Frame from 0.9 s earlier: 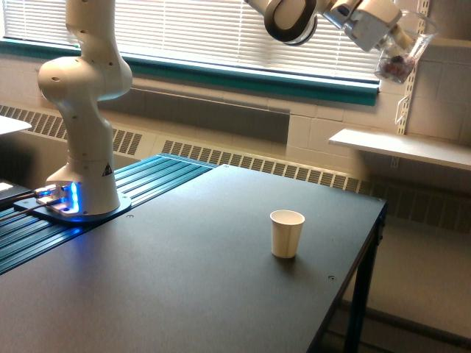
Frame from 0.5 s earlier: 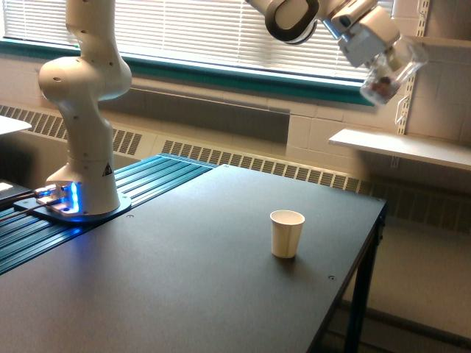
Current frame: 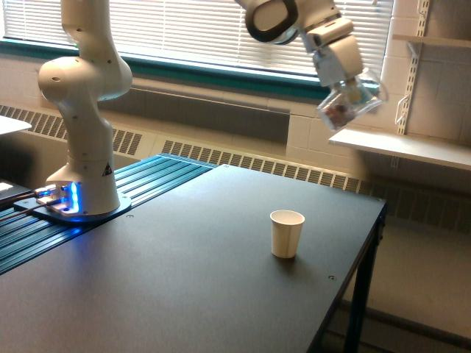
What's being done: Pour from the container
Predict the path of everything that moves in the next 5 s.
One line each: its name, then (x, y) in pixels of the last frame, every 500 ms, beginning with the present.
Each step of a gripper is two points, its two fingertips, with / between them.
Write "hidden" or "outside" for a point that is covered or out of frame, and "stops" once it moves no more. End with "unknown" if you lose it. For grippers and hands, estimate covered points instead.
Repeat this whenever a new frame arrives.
clear plastic beaker: (352, 99) (313, 107) (295, 134) (277, 162) (264, 177) (256, 185) (256, 183) (258, 178) (261, 177) (258, 182) (266, 182)
small reddish beads: (337, 115) (297, 122) (279, 147) (261, 171) (249, 184) (241, 189) (242, 188) (247, 183) (255, 183) (258, 189) (266, 188)
gripper: (352, 99)/(351, 99) (314, 108)/(313, 109) (289, 133)/(289, 133) (274, 165)/(275, 164) (267, 174)/(268, 173) (256, 185)/(257, 183) (256, 182)/(257, 181) (257, 177)/(258, 176) (260, 175)/(262, 173) (257, 181)/(259, 179) (263, 180)/(264, 178)

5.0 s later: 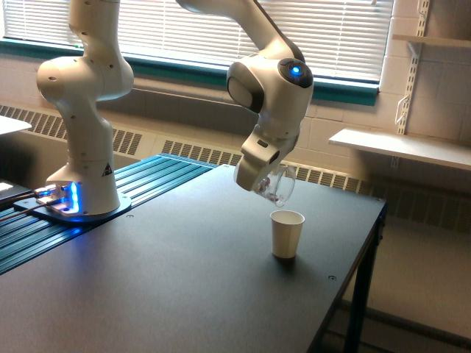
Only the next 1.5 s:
small reddish beads: (266, 188) (266, 189) (273, 200) (277, 206)

